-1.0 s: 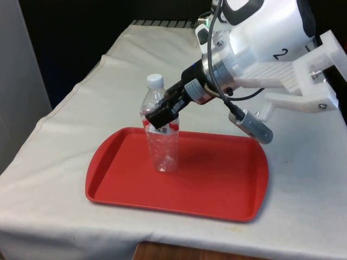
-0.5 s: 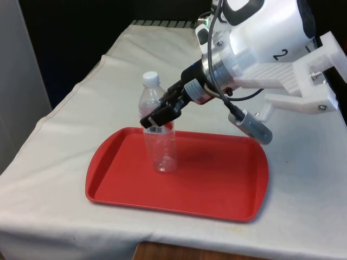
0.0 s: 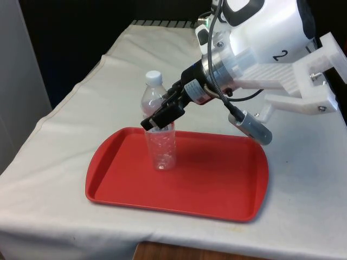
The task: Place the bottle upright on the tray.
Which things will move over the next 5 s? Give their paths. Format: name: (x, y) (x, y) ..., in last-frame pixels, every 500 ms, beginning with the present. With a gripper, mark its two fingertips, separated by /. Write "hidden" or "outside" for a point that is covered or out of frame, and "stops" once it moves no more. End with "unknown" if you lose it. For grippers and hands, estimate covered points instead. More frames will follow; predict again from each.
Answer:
black robot gripper: (143, 125)/(157, 101) (143, 125)/(157, 101) (151, 121)/(165, 98) (163, 119)/(175, 96) (172, 115)/(183, 92) (171, 104)/(183, 82) (169, 92)/(182, 72) (166, 82)/(180, 64) (160, 74)/(175, 57) (154, 67)/(169, 52) (151, 63)/(165, 48)

